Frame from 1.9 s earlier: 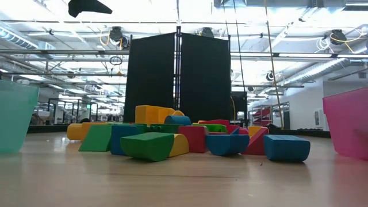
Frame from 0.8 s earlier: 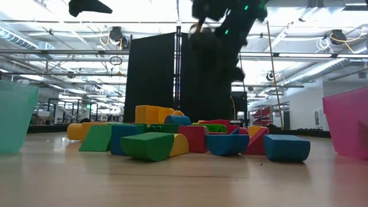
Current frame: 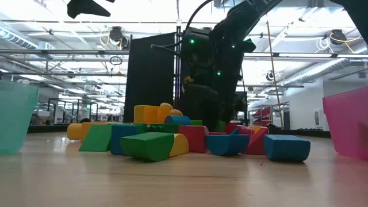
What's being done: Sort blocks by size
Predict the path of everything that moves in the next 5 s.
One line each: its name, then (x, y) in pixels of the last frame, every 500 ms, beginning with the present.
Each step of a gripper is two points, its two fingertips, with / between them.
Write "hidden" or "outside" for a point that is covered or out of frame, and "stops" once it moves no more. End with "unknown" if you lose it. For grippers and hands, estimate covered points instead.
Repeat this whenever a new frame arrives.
light green long block: (206, 127) (195, 84) (320, 30) hidden hidden hidden hidden hidden hidden hidden hidden
red studded block: (240, 132) (240, 132) (240, 132) (240, 132) (240, 132) (240, 132) (240, 132) (240, 131) (241, 125) (241, 120) (325, 53)
robot's right gripper: (207, 141)/(213, 141) (204, 88)/(210, 91) outside outside outside outside (259, 77)/(280, 82) (229, 112)/(251, 115) (234, 144)/(253, 143) (239, 135)/(256, 135) (308, 42)/(328, 47)

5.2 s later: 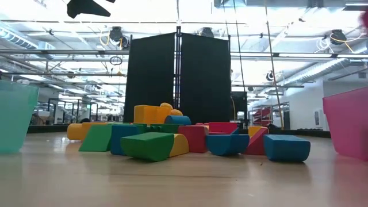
red studded block: (223, 129) (223, 129) (223, 129) (223, 129) (223, 129) (223, 129) (223, 129) (224, 129) (239, 103) (285, 46) (362, 24)
robot's right gripper: outside outside outside outside outside (241, 66)/(257, 71) (227, 110)/(227, 109) (225, 138)/(225, 135) (234, 129)/(236, 129) (295, 42)/(297, 48) outside

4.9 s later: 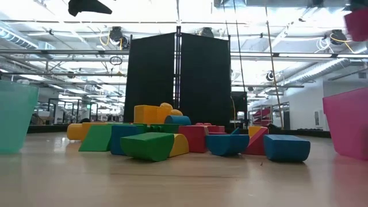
red studded block: (214, 132) (214, 132) (214, 132) (214, 132) (214, 132) (214, 132) (214, 132) (220, 126) (291, 77) (343, 42) hidden
robot's right gripper: outside outside outside outside (237, 82)/(258, 91) (206, 112)/(225, 121) (206, 132)/(220, 138) (222, 134)/(224, 135) (249, 79)/(250, 80) outside outside

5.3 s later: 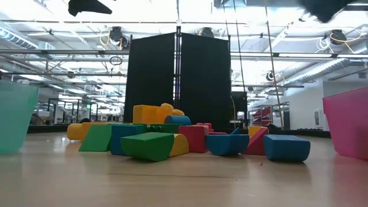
robot's right gripper: outside (245, 81)/(256, 87) (213, 109)/(227, 114) (209, 125)/(223, 129) (170, 82)/(174, 95) (215, 104)/(208, 103) (220, 131)/(202, 124) (222, 136)/(204, 131) (221, 144)/(211, 141) (221, 135)/(217, 134) (247, 67)/(244, 70)

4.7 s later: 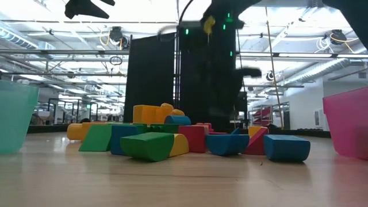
robot's right gripper: (226, 112)/(222, 112) (288, 20)/(285, 27) outside outside (326, 31)/(320, 49) (182, 67)/(189, 72) (180, 118)/(188, 118) (180, 137)/(187, 136) (181, 134)/(184, 134) (180, 104)/(180, 104) (175, 114)/(181, 116)

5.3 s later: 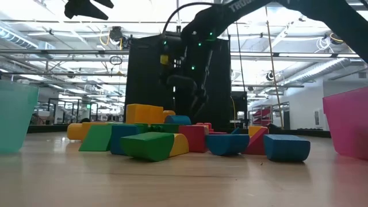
robot's right gripper: (178, 128)/(185, 128) (178, 142)/(184, 141) (185, 132)/(187, 132) (245, 37)/(246, 42) outside outside (296, 30)/(310, 40) (249, 82)/(259, 80) (253, 111)/(261, 108) (255, 126)/(264, 125) (254, 133)/(263, 131)

